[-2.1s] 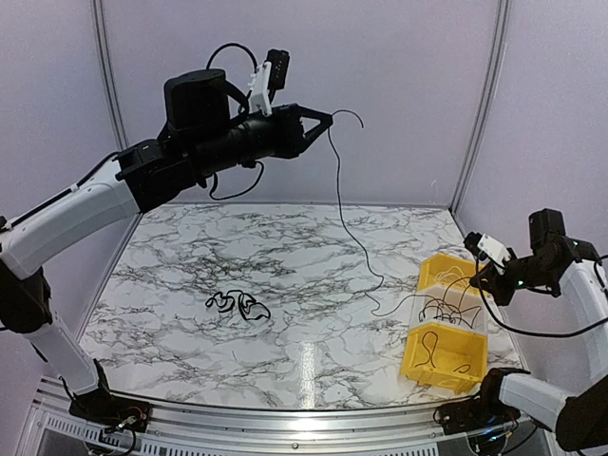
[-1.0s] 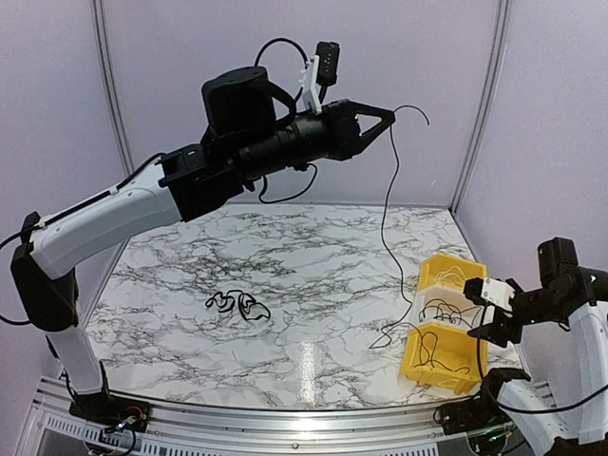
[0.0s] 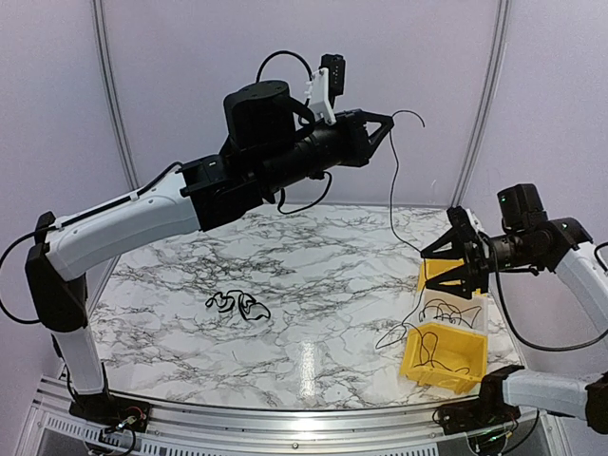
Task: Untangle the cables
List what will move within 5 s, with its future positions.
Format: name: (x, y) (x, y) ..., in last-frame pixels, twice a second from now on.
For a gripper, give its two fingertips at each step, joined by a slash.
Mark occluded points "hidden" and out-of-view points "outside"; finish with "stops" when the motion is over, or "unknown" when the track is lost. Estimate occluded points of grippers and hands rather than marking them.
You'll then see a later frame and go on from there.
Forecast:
thin black cable: (418, 276) (419, 278) (430, 305) (426, 336) (426, 345) (432, 349) (442, 353) stops
robot's left gripper: (391, 123)/(391, 123) (388, 127)/(388, 127) (396, 217)/(396, 217) (394, 285)/(394, 285) (396, 311)/(396, 311) (409, 331)/(409, 331) (438, 331)/(438, 331) (429, 347)/(432, 348) (411, 322)/(421, 327) (328, 294)/(343, 298) (210, 291)/(222, 292)
robot's right gripper: (426, 284)/(422, 256) (421, 270)/(421, 269) (467, 305)/(467, 304) (466, 346)/(466, 346) (461, 351)/(458, 326) (457, 323)/(459, 296) (458, 303)/(465, 277) (456, 309)/(463, 285) (457, 338)/(460, 314) (449, 330)/(452, 307) (413, 297)/(417, 277)

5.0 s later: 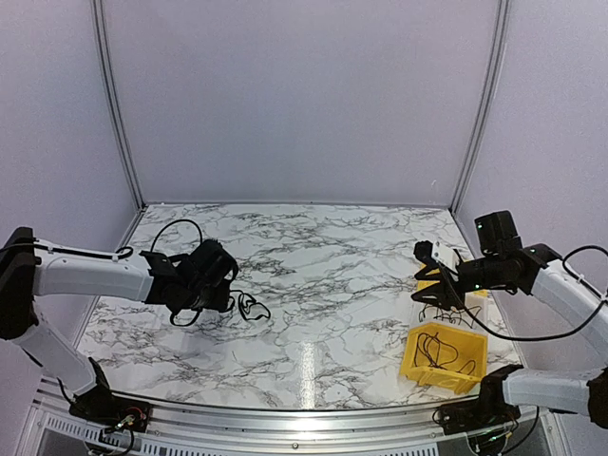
thick black cable: (239, 305) (239, 305) (239, 305) (238, 294) (222, 298) (215, 307) (216, 299) (233, 275) (289, 265) (405, 277) (438, 296)
robot's left gripper: (210, 291)/(222, 292) (195, 299)/(206, 302) (210, 299)/(210, 299) (206, 256)/(206, 256) (194, 284)/(194, 284) (182, 302)/(183, 302) (174, 294)/(174, 294) (150, 287)/(150, 287) (215, 264)/(215, 264) (374, 246)/(374, 246) (422, 275)/(422, 275)
robot's right gripper: (413, 297)/(417, 277) (406, 291)/(411, 272) (405, 292)/(410, 273) (376, 279)/(378, 261) (281, 320)/(280, 303) (245, 324)/(244, 306) (241, 317)/(241, 316) (329, 268)/(329, 268) (389, 256)/(390, 256) (462, 299)/(462, 299) (476, 298)/(486, 273)

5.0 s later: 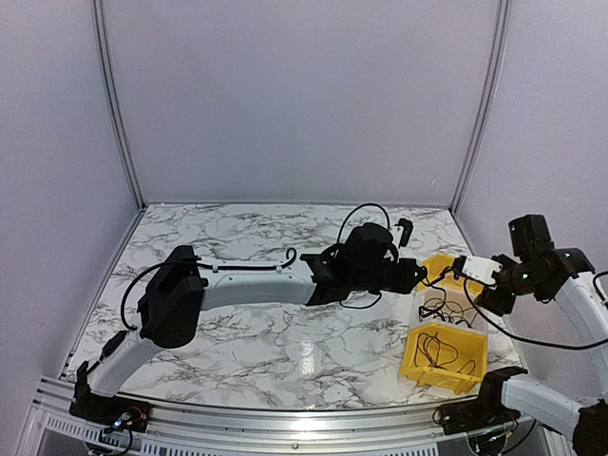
thick black cable: (438, 295) (436, 300) (436, 300) (435, 302) (427, 306) (412, 301) (409, 300) (409, 300) (425, 292) (455, 292) (460, 308)
robot's left gripper: (422, 274)/(422, 274) (424, 276)/(424, 276) (427, 279)/(427, 279) (424, 280)/(428, 280) (410, 292)/(416, 292) (339, 299)/(352, 300) (309, 313)/(322, 315) (310, 312)/(322, 314) (311, 312)/(323, 314) (314, 315)/(326, 317) (316, 320)/(327, 321)
robot's right gripper: (477, 303)/(486, 278) (453, 298)/(461, 272) (437, 289)/(441, 275) (438, 283)/(438, 283) (453, 292)/(455, 285) (418, 303)/(423, 289) (392, 301)/(396, 290) (391, 300)/(391, 299) (409, 272)/(409, 272) (465, 268)/(465, 268) (470, 295)/(470, 295)

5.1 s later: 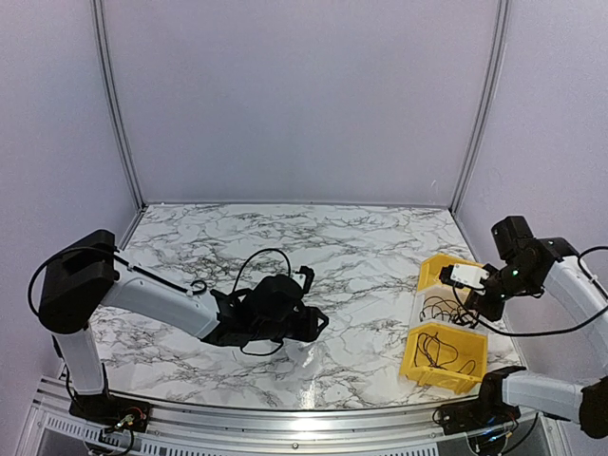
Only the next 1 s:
robot's left gripper: (316, 321)/(327, 322) (313, 327)/(323, 328) (304, 316)/(317, 319)
robot's right gripper: (467, 305)/(467, 305) (448, 313)/(448, 312) (449, 286)/(456, 275)

